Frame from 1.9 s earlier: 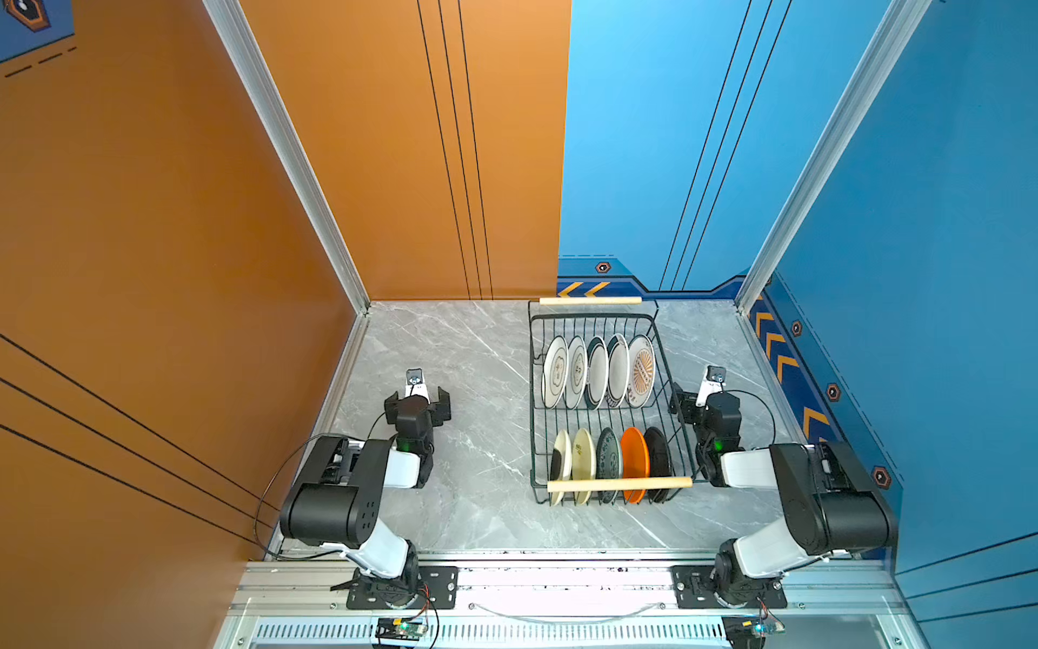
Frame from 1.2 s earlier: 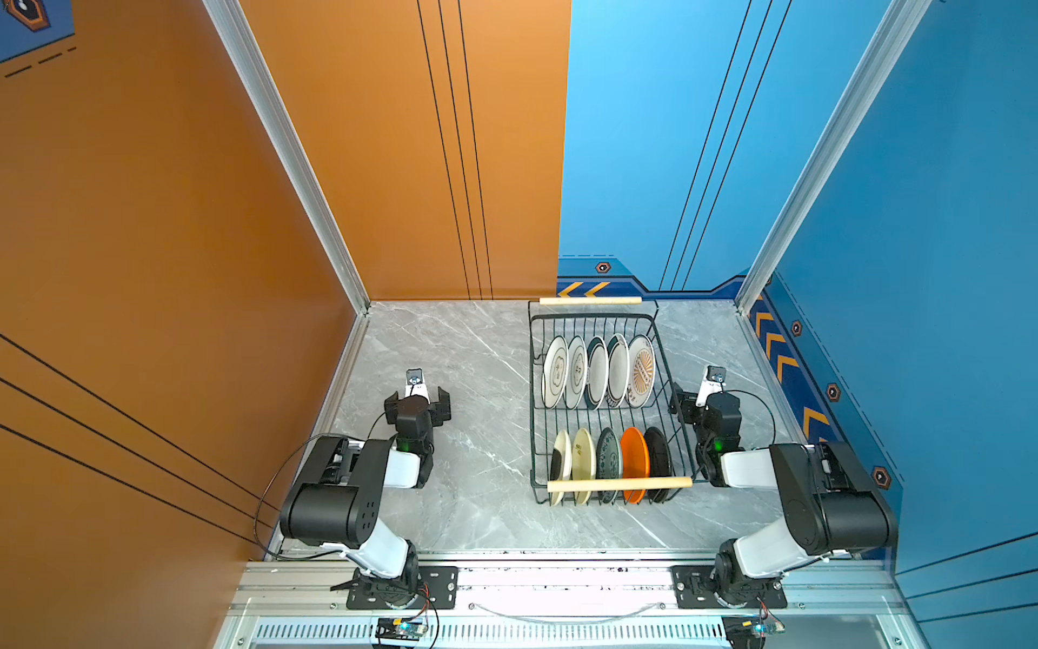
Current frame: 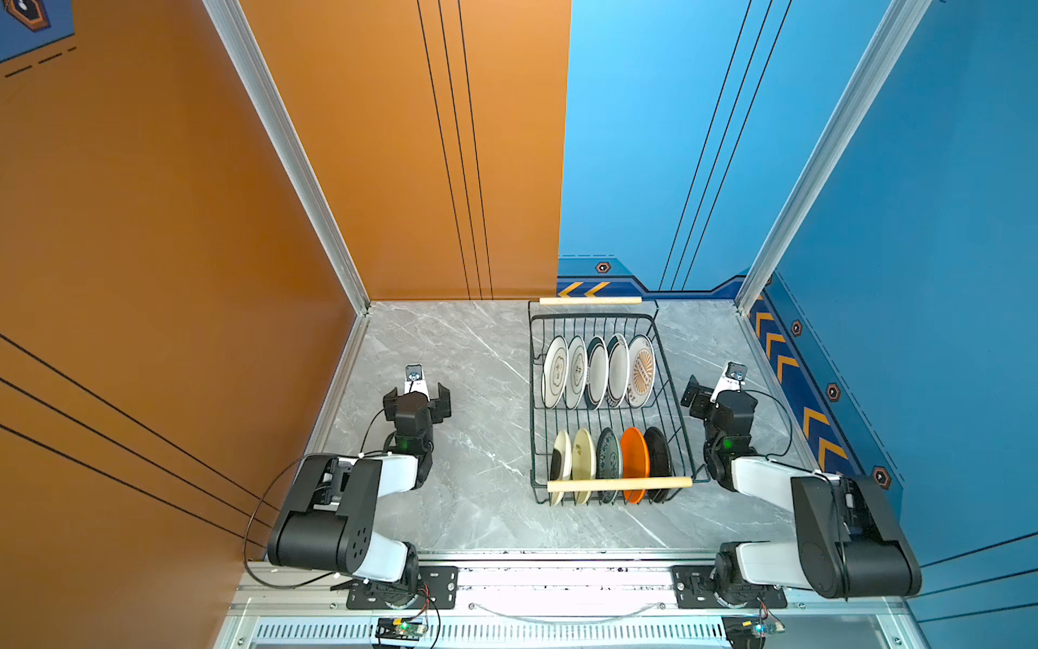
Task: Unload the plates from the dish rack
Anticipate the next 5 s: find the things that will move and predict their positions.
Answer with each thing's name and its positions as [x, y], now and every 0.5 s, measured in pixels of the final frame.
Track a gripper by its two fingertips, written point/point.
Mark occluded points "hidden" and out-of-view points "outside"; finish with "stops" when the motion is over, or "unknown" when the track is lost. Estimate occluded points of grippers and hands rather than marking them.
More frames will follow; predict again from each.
black wire dish rack with wooden handles: [607, 404] [607, 404] [607, 404] [607, 404] [605, 404] [583, 405] [559, 405] [535, 406] stops
cream plate with dark patch: [561, 466] [561, 466] [561, 466] [561, 466] [561, 466] [546, 469] [529, 473] [513, 477] stops
pale yellow plate with small motifs: [584, 466] [584, 466] [584, 466] [584, 466] [584, 466] [568, 467] [551, 468] [534, 469] stops
robot's left gripper: [399, 389]/[439, 386] [393, 375]/[435, 368] [437, 376]/[476, 368] [478, 378]/[515, 372] [485, 378]/[520, 370] [467, 377]/[500, 364] [444, 379]/[477, 362] [433, 383]/[466, 365] [430, 389]/[463, 372] [428, 394]/[462, 377] [417, 390]/[451, 373]
robot's right gripper: [694, 378]/[736, 390] [704, 362]/[747, 378] [673, 356]/[709, 374] [638, 359]/[669, 376] [631, 357]/[660, 374] [604, 350]/[633, 365] [556, 347]/[585, 358] [562, 342]/[593, 354] [626, 368]/[662, 380] [648, 434]/[680, 444] [613, 447]/[646, 453]

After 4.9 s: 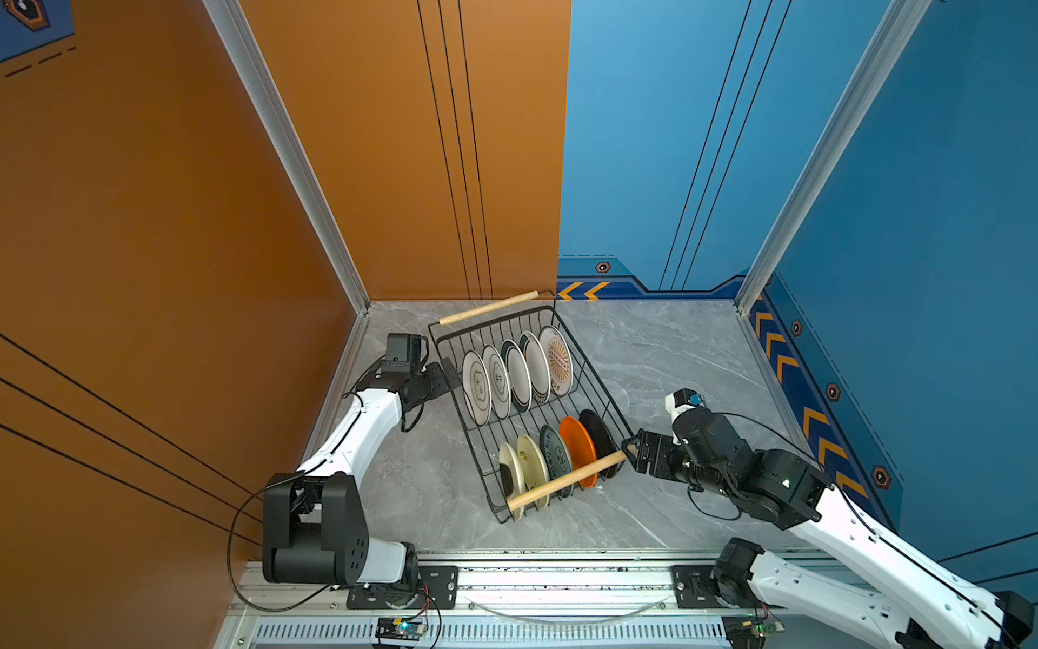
black wire dish rack with wooden handles: [535, 406] [529, 406] [501, 402] [474, 396] [459, 391] stops
cream plate with dark patch: [513, 477] [511, 477] [503, 474] [492, 465] [486, 455] [489, 452] stops
pale yellow plate with small motifs: [534, 469] [532, 467] [521, 462] [506, 451] [499, 441] [501, 436] stops
robot's left gripper: [419, 393]/[454, 375] [410, 393]/[444, 374] [390, 409]/[419, 384] [362, 430]/[392, 398] [357, 435]/[388, 401] [363, 429]/[397, 397] [411, 419]/[449, 403] [476, 435]/[512, 442] [497, 433]/[528, 444] [519, 434]/[539, 441] [543, 418]/[554, 421]
robot's right gripper: [622, 447]/[656, 454] [606, 440]/[634, 447] [593, 407]/[618, 416] [556, 374]/[577, 382] [541, 360]/[560, 367] [544, 353]/[567, 360] [566, 345]/[594, 350] [595, 339]/[625, 344] [624, 356]/[653, 364] [627, 365]/[655, 373] [637, 370]/[665, 380]

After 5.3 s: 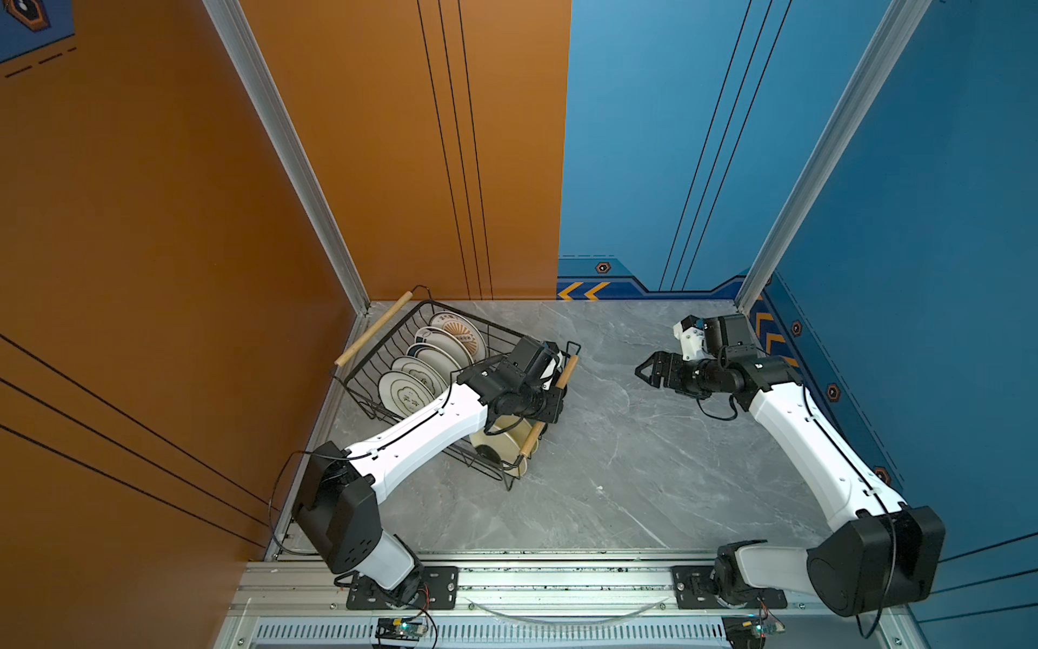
black wire dish rack with wooden handles: [459, 385] [464, 366] [468, 352] stops
cream plate with dark patch: [496, 445] [512, 419] [524, 396] [530, 389] stops
pale yellow plate with small motifs: [506, 430] [517, 402] [527, 378] [532, 371] stops
robot's left gripper: [554, 405]/[561, 407] [564, 369]/[571, 369] [566, 344]/[573, 343] [567, 332]/[578, 328] [545, 319]/[578, 313] [469, 316]/[509, 306] [410, 365]/[452, 352] [401, 384]/[442, 370] [404, 389]/[445, 375] stops
robot's right gripper: [638, 372]/[668, 380] [642, 374]/[675, 381] [645, 383]/[679, 387] [635, 383]/[669, 384] [615, 373]/[652, 363] [557, 357]/[587, 325] [530, 365]/[545, 331] [527, 363]/[537, 339] [522, 375]/[529, 352] [525, 381]/[531, 364] [531, 377]/[534, 368]

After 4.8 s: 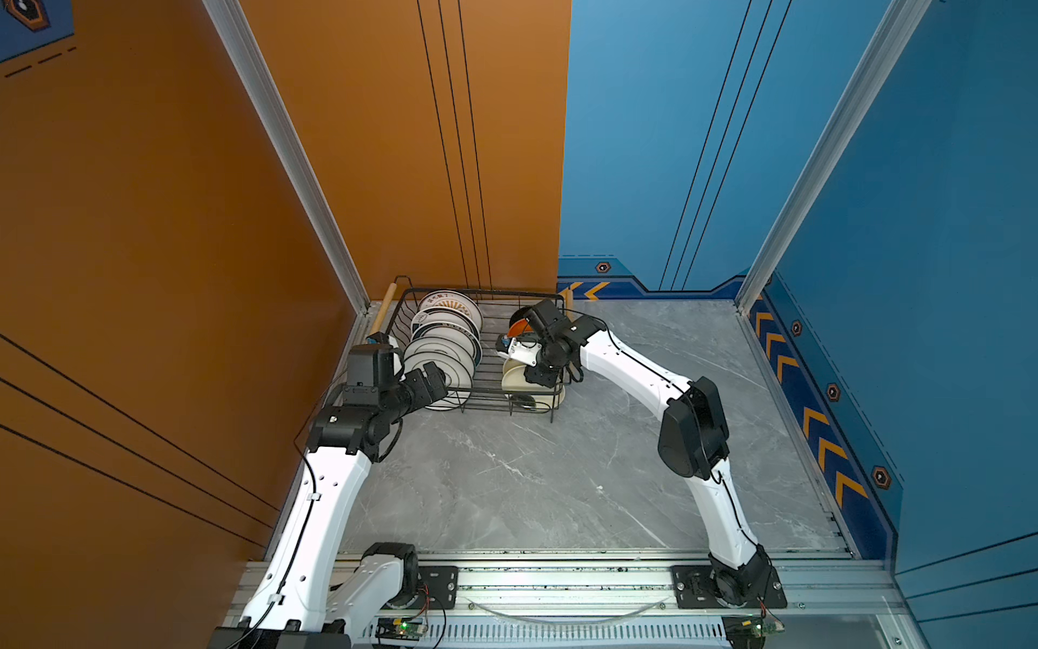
cream plate with dark patch: [530, 388] [533, 386] [535, 383] [530, 370] [531, 334] [553, 305] [561, 326] [546, 338] [544, 343] [572, 356] [633, 391]
robot's left gripper: [404, 392]/[444, 375] [399, 393]/[440, 377] [390, 399]/[433, 383] [389, 398]/[432, 382] [398, 394]/[439, 379] [448, 369]/[485, 362] [493, 352]/[522, 347] [515, 346]/[530, 341] [530, 342]/[532, 341] [540, 351]/[542, 350] [620, 387]/[623, 387]
robot's right gripper: [529, 379]/[534, 367] [532, 375]/[534, 371] [534, 374]/[535, 371] [529, 357]/[530, 354] [520, 321]/[522, 318] [570, 298]/[572, 297] [576, 326]/[578, 327] [557, 335]/[558, 336] [549, 337]/[554, 340] [592, 310]/[606, 321] [696, 320]/[726, 339]

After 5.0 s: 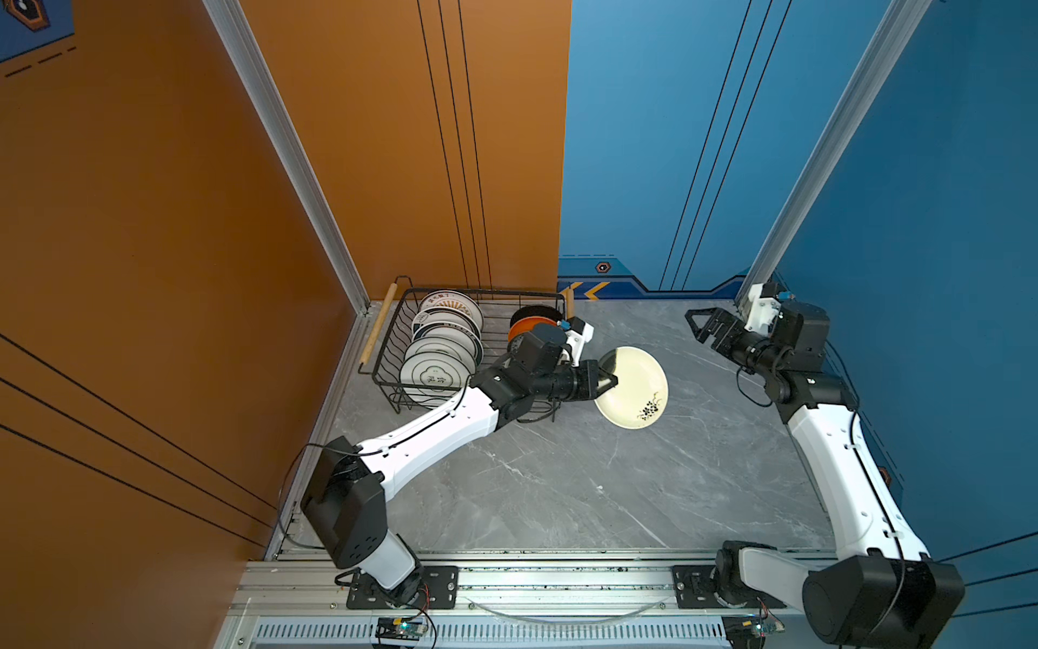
cream plate with dark patch: [631, 388] [660, 436] [661, 451] [661, 464] [659, 470] stops
robot's left gripper: [615, 383]/[618, 383] [646, 429]/[649, 429] [651, 443]/[654, 442] [649, 459]/[652, 459] [638, 468]/[654, 468] [627, 467]/[659, 467] [592, 474]/[629, 476] [540, 446]/[584, 457] [436, 411]/[481, 407] [430, 412]/[473, 404] [431, 407]/[473, 398]
robot's right gripper: [690, 316]/[719, 334] [703, 356]/[736, 378] [697, 367]/[732, 387] [690, 371]/[726, 389] [679, 372]/[715, 388] [653, 377]/[689, 387] [633, 377]/[670, 378] [560, 366]/[590, 333] [523, 359]/[542, 326] [528, 359]/[540, 336] [531, 355]/[538, 339]

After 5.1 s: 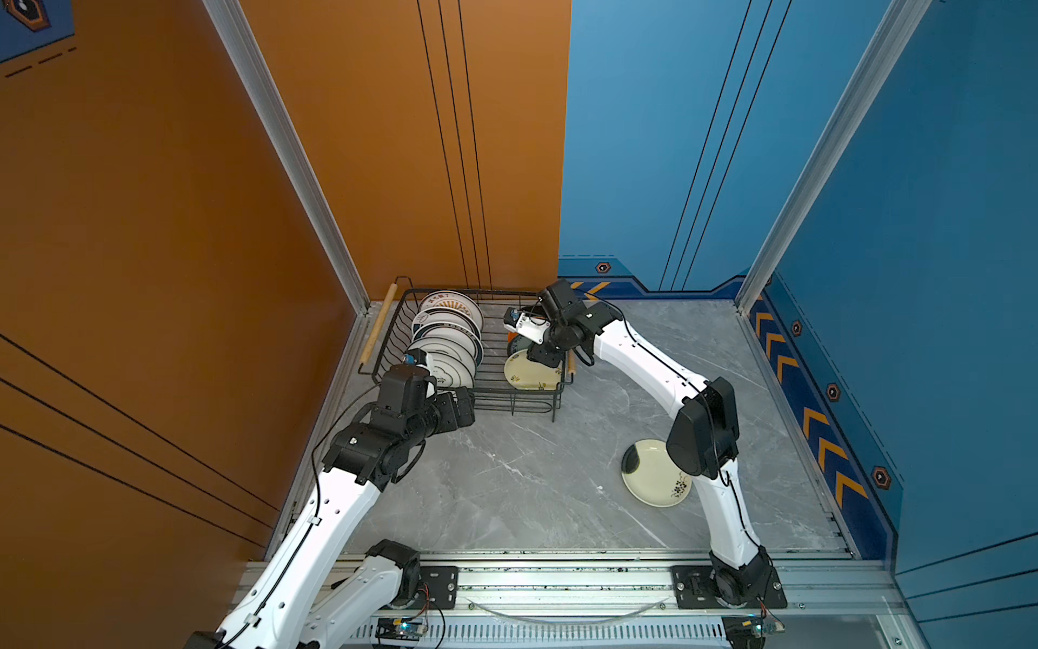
pale yellow plate with small motifs: [532, 370] [532, 370] [532, 371] [532, 373] [529, 366] [517, 349] [561, 256] [581, 288] [600, 319] [602, 341] [590, 342]
robot's left gripper: [431, 406]/[473, 397] [431, 402]/[472, 393] [432, 399]/[472, 390] [433, 400]/[473, 391] [433, 400]/[473, 391] [429, 396]/[469, 387] [458, 379]/[495, 373] [514, 350]/[550, 350] [557, 341]/[585, 336] [563, 340]/[585, 333] [573, 339]/[582, 334]
robot's right gripper: [530, 357]/[538, 340] [530, 358]/[535, 347] [532, 360]/[535, 354] [534, 360]/[534, 358] [531, 355]/[532, 353] [519, 334]/[520, 332] [578, 249]/[580, 249] [642, 284]/[643, 286] [640, 328]/[641, 329] [613, 344]/[613, 346] [601, 346]/[602, 348]

